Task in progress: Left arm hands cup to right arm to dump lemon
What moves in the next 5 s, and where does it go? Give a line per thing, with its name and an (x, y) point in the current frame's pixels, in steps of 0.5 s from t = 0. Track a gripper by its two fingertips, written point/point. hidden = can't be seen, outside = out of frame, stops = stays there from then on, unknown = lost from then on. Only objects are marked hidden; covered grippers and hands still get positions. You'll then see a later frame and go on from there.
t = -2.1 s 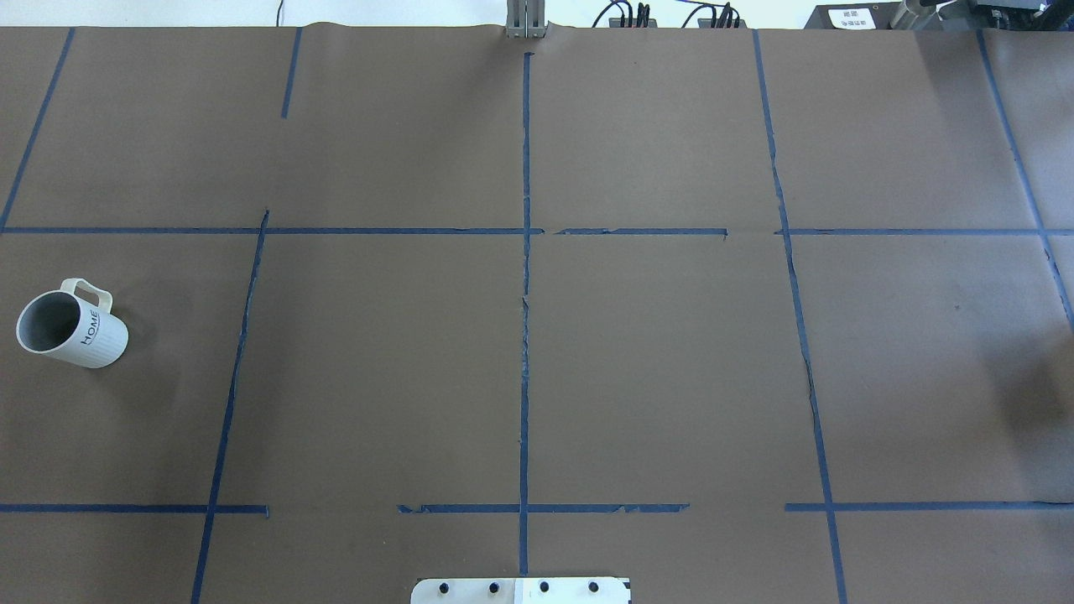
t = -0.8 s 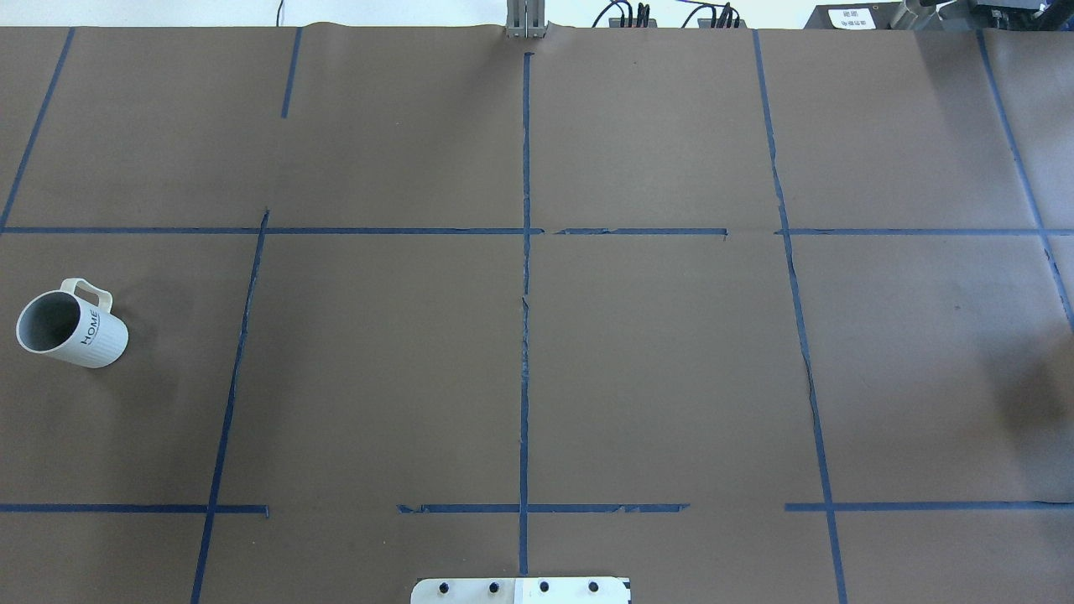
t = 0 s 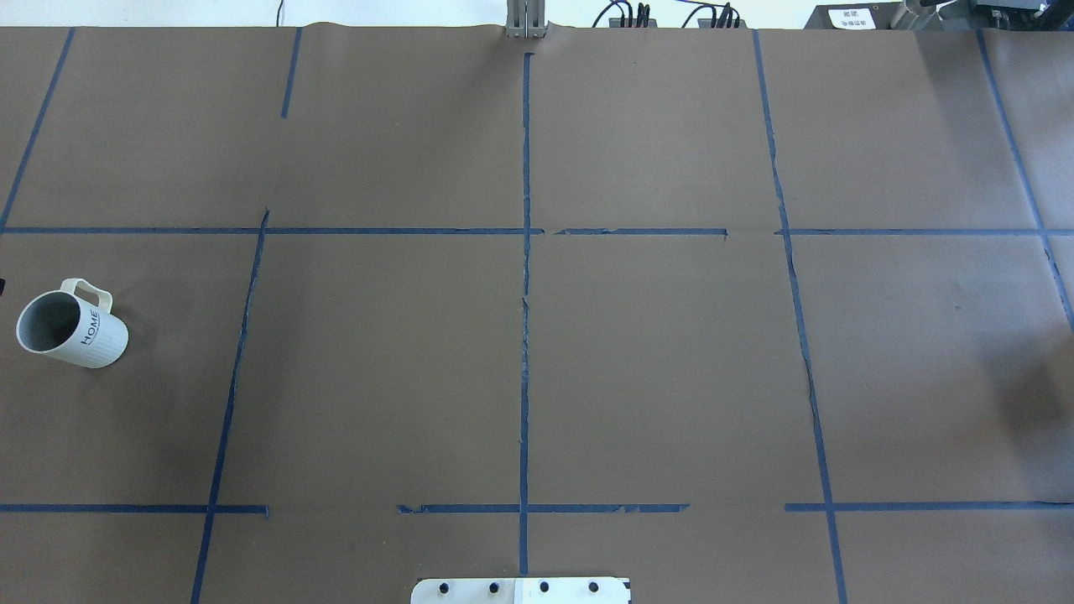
white mug with HOME lettering: (74, 327) (74, 327) (74, 327) (68, 326) (60, 293) (118, 218) (280, 198) (386, 195) (438, 184) (474, 185) (504, 200)
robot's left gripper: outside outside/(41, 321) (1, 335)/(53, 336) (21, 328)/(23, 328) (5, 295)/(8, 295) (72, 233)/(75, 232) (239, 206)/(241, 204) (355, 214)/(356, 212) (408, 200)/(410, 197) (463, 209)/(464, 207) (488, 232)/(489, 230)
robot's right gripper: outside outside outside outside outside (1059, 226)/outside (914, 165)/(949, 126) (765, 189)/(798, 144) (596, 237)/(640, 186) (535, 266)/(582, 214) (526, 267)/(572, 215)

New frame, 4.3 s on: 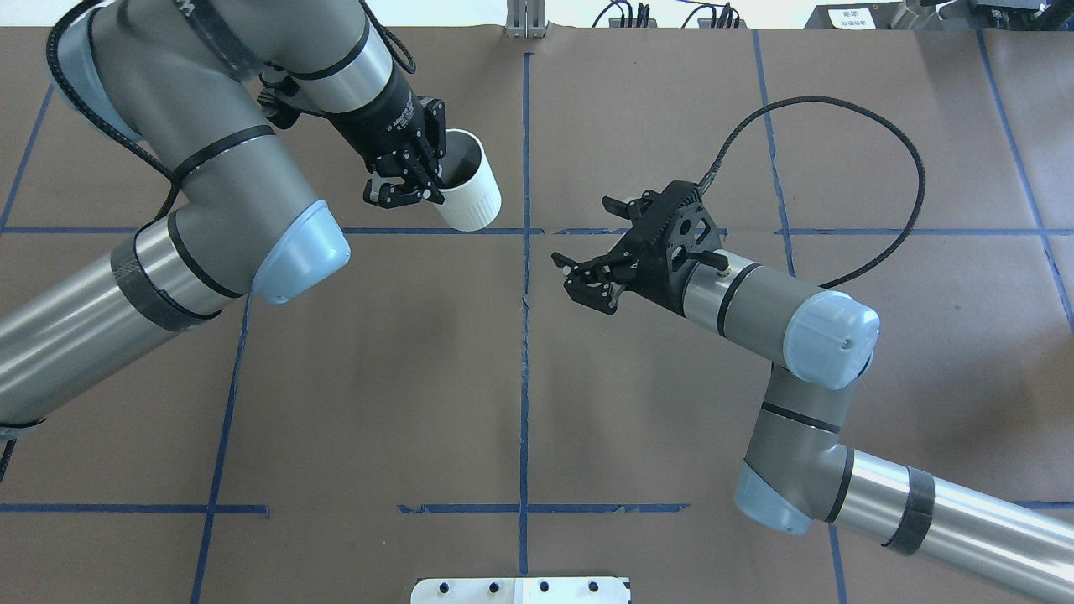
white mug with HOME lettering: (465, 180) (495, 195) (525, 211) (544, 222) (552, 227) (579, 213) (610, 195) (642, 176) (774, 158) hidden hidden
robot's left gripper: (449, 202)/(450, 200) (483, 226)/(484, 224) (498, 239)/(499, 237) (514, 247)/(516, 245) (523, 253)/(524, 251) (512, 256)/(531, 228) (384, 247)/(438, 187) (282, 264)/(346, 235) (202, 257)/(266, 259) (180, 254)/(244, 262) (178, 256)/(242, 263)
robot's right gripper: (545, 261)/(591, 211) (527, 267)/(573, 216) (525, 267)/(572, 215) (524, 267)/(571, 215) (522, 266)/(568, 216) (519, 279)/(559, 232) (528, 277)/(568, 231) (586, 226)/(630, 188) (736, 182)/(788, 154) (908, 212)/(962, 193) (1068, 265)/outside

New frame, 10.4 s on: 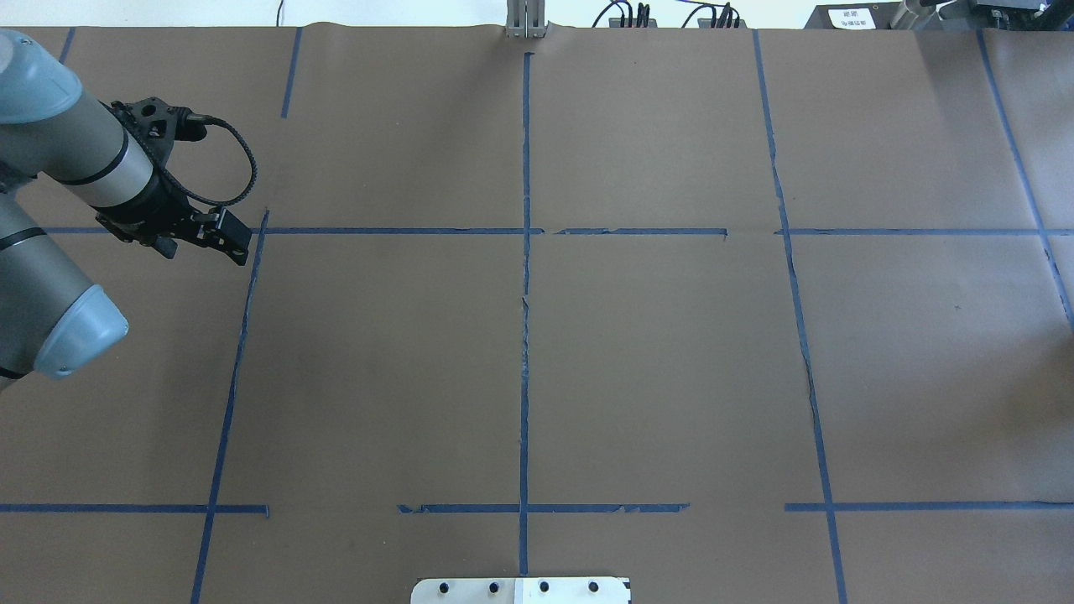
white mug with HOME lettering: hidden hidden (1064, 184) (984, 162) (903, 140) (781, 142) (646, 169) (565, 198) (519, 218) (507, 227) (501, 229)
robot's left gripper: (175, 253)/(241, 259) (178, 252)/(243, 259) (190, 248)/(255, 255) (202, 243)/(266, 251) (230, 228)/(296, 234) (259, 214)/(329, 211) (301, 232)/(372, 215) (360, 219)/(430, 194) (391, 215)/(460, 187) (412, 233)/(477, 207) (431, 240)/(483, 220)
robot's right gripper: outside outside (1072, 192)/outside (1032, 187)/(1065, 176) (910, 174)/(948, 152) (716, 170)/(763, 149) (599, 209)/(649, 180) (529, 236)/(579, 205) (498, 250)/(550, 218) (489, 257)/(542, 226) (482, 257)/(534, 227)

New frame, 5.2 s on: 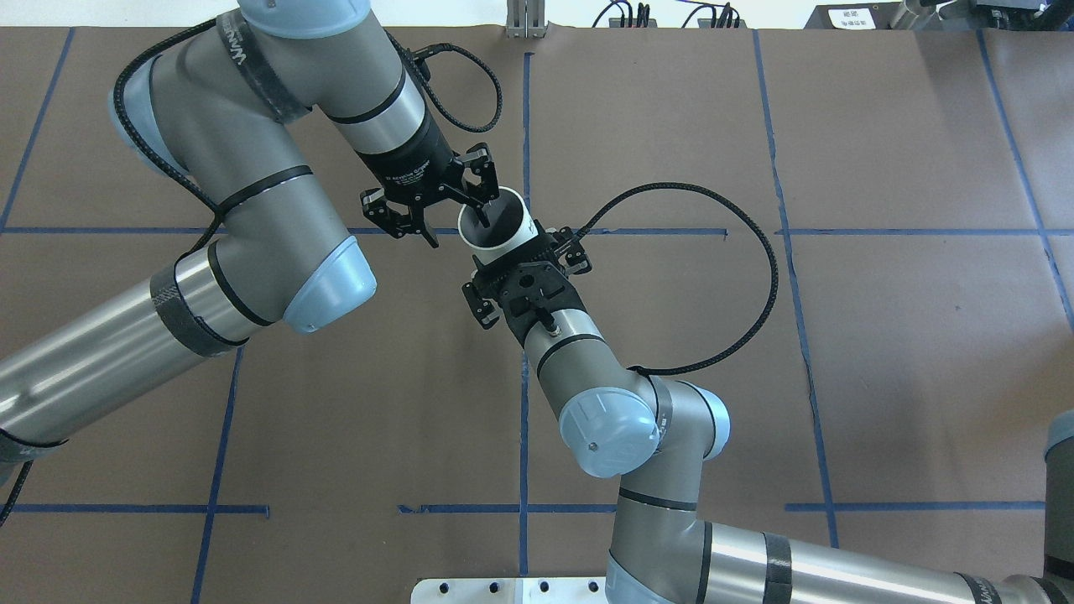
white mug with HOME lettering: (498, 230) (498, 230) (497, 230) (494, 231) (472, 211) (425, 165) (252, 184) (112, 250) (73, 288) (79, 297) (79, 297)
robot's left gripper: (435, 242)/(483, 222) (449, 248)/(481, 236) (464, 246)/(468, 245) (460, 247)/(464, 245) (445, 227)/(448, 225) (363, 166)/(366, 165) (206, 162)/(210, 162) (72, 243)/(75, 244) (31, 284)/(37, 285) (23, 283)/(47, 287) outside
robot's right gripper: (480, 257)/(533, 227) (478, 257)/(531, 227) (478, 259)/(530, 229) (473, 265)/(533, 232) (471, 266)/(532, 233) (473, 268)/(534, 235) (503, 233)/(563, 202) (631, 171)/(690, 146) (796, 120)/(858, 97) (926, 149)/(986, 124) (1049, 214)/outside

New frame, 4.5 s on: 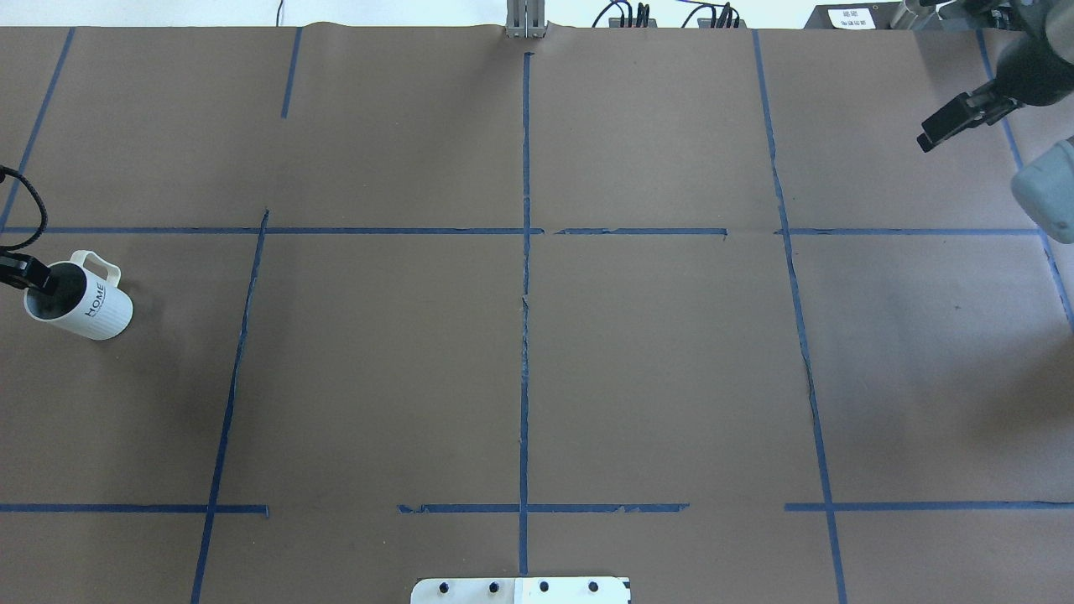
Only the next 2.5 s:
robot's left gripper: (25, 283)/(46, 287) outside/(1, 271) outside outside outside outside
robot's right gripper: (922, 147)/(982, 122) (1044, 211)/outside outside outside stops

